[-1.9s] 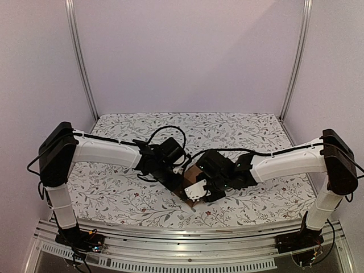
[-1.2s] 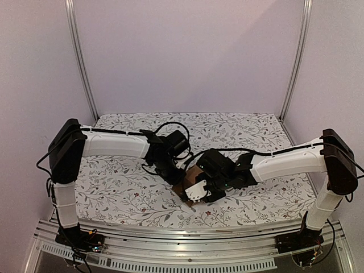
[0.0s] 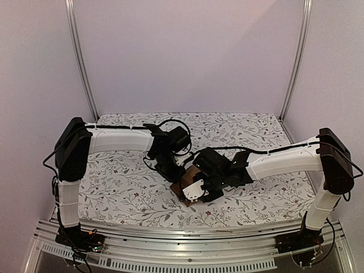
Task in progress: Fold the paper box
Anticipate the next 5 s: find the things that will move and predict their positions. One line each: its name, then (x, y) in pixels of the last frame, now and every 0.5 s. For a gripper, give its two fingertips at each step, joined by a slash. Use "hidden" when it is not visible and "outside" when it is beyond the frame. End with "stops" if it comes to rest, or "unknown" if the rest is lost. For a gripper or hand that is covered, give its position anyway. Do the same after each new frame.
robot's right gripper: (200, 197)/(195, 185) (201, 198)/(195, 186) (200, 196)/(195, 185) (198, 194)/(195, 185) (209, 194)/(203, 181) (217, 176)/(215, 163) (211, 177)/(213, 167) (209, 178)/(211, 172) stops

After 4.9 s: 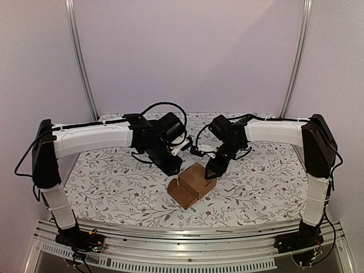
robot's left gripper: (172, 170)/(178, 174) (190, 194)/(198, 201) (192, 196)/(198, 201) (191, 201)/(194, 203) (192, 201)/(192, 202) (193, 201)/(193, 201) (196, 199)/(196, 199) (195, 199)/(195, 199) (196, 196)/(196, 196) (195, 196)/(195, 196) (175, 184)/(182, 190)

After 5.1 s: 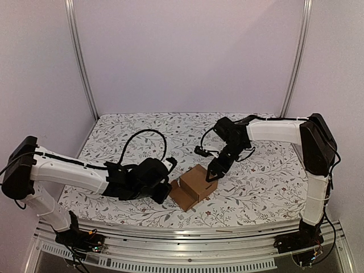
robot's left gripper: (163, 184)/(171, 189) (166, 185)/(172, 189) (171, 186)/(174, 187) (172, 186)/(172, 186) (177, 188)/(177, 188) (178, 188)/(178, 188) stops
robot's right gripper: (208, 180)/(212, 175) (209, 180)/(213, 174) (209, 180)/(213, 174) (209, 180)/(213, 174) (209, 180)/(213, 175) (209, 180)/(212, 176) (209, 181)/(213, 176) (224, 168)/(225, 154) (218, 202)/(212, 185) (208, 199)/(204, 182) (207, 201)/(203, 188)

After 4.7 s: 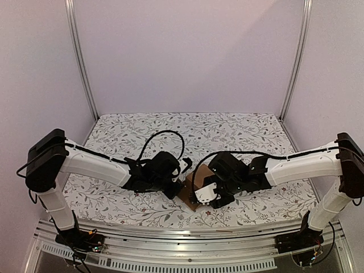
robot's right gripper: (209, 202)/(204, 186) (205, 198)/(202, 188) (203, 196)/(201, 186) (203, 196)/(201, 186) (203, 197)/(201, 186) (203, 197)/(200, 186) (204, 199)/(200, 186) (204, 199)/(200, 186) (204, 199)/(200, 186) (202, 196)/(199, 185) (201, 194)/(198, 184)

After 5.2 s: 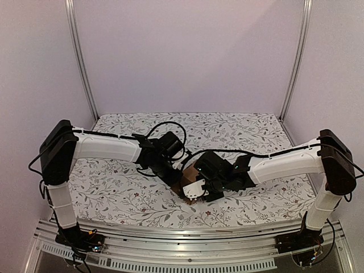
robot's left gripper: (176, 181)/(177, 181) (179, 178)/(179, 178) (180, 176)/(180, 176) (181, 176)/(181, 176) (173, 177)/(178, 180) (164, 182)/(169, 187) (168, 179)/(172, 182) (169, 182)/(171, 184) (172, 182)/(172, 183) stops

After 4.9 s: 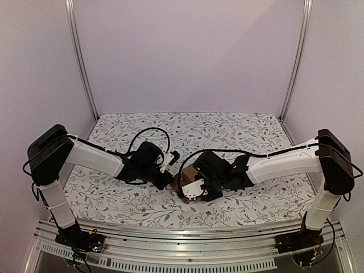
brown cardboard box: (193, 183) (191, 183) (190, 182) (189, 182) (189, 181) (189, 181) (190, 180) (191, 180) (193, 179) (196, 178) (202, 176)
robot's left gripper: (173, 181)/(173, 181) (173, 180)/(173, 181) (172, 180)/(172, 180) (172, 179)/(172, 179) (172, 178)/(172, 178) (173, 176)/(173, 177) (175, 174)/(176, 174) (177, 173)/(177, 173) (180, 171)/(181, 171) (186, 170)/(186, 170) (186, 174)/(187, 174)
robot's right gripper: (201, 195)/(197, 184) (199, 194)/(196, 184) (197, 193)/(195, 184) (196, 193)/(194, 184) (196, 193)/(194, 184) (196, 193)/(194, 184) (196, 193)/(194, 184) (197, 193)/(194, 184) (196, 194)/(194, 184) (191, 200)/(188, 191) (197, 210)/(194, 201)

